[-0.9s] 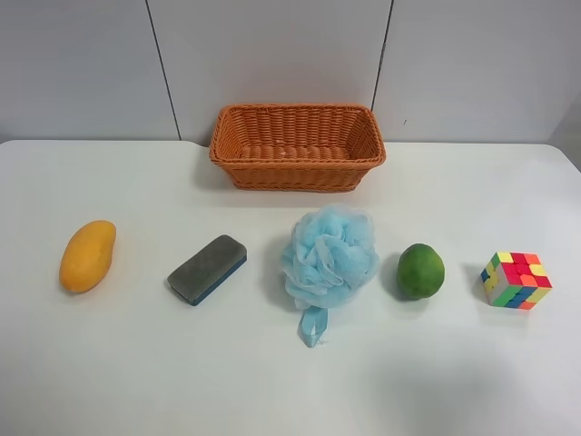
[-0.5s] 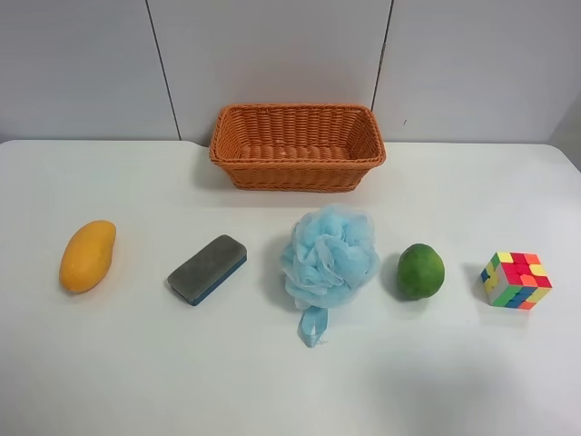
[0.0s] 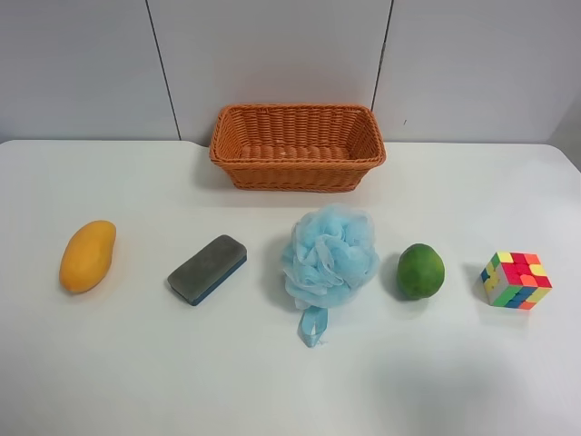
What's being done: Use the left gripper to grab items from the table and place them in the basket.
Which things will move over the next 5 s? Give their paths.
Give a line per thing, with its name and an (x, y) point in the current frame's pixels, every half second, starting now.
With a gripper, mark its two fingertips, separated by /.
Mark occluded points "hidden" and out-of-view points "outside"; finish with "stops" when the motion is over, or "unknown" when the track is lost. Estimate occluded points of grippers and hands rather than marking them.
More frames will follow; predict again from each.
gray and blue board eraser: (207, 270) (207, 270) (207, 270) (207, 270) (207, 270) (207, 270) (207, 270) (207, 270) (207, 268) (209, 241) (212, 214)
black robot gripper: outside outside outside (42, 260)/(35, 245) (146, 269)/(127, 250) (198, 272)/(174, 255) (210, 283)/(183, 264) (216, 293)/(186, 271) (214, 291)/(187, 271) (210, 267)/(185, 247) (206, 242)/(182, 224)

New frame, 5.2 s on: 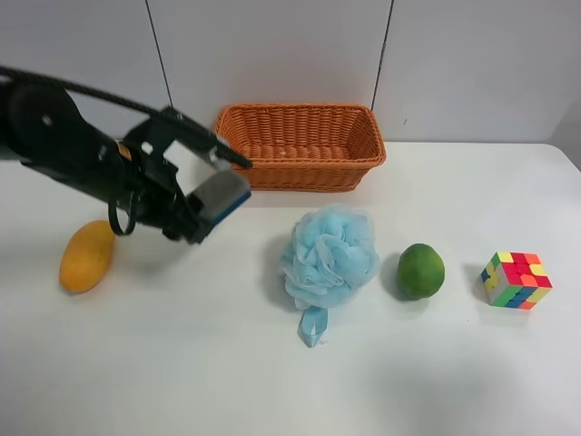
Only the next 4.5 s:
gray and blue board eraser: (212, 205) (249, 112) (281, 103) (288, 134) (287, 156) stops
black robot gripper: (205, 234)/(182, 216) (244, 137)/(223, 120) (277, 124)/(257, 109) (290, 140)/(271, 127) (287, 144)/(268, 131) (259, 122)/(241, 105) outside outside outside outside

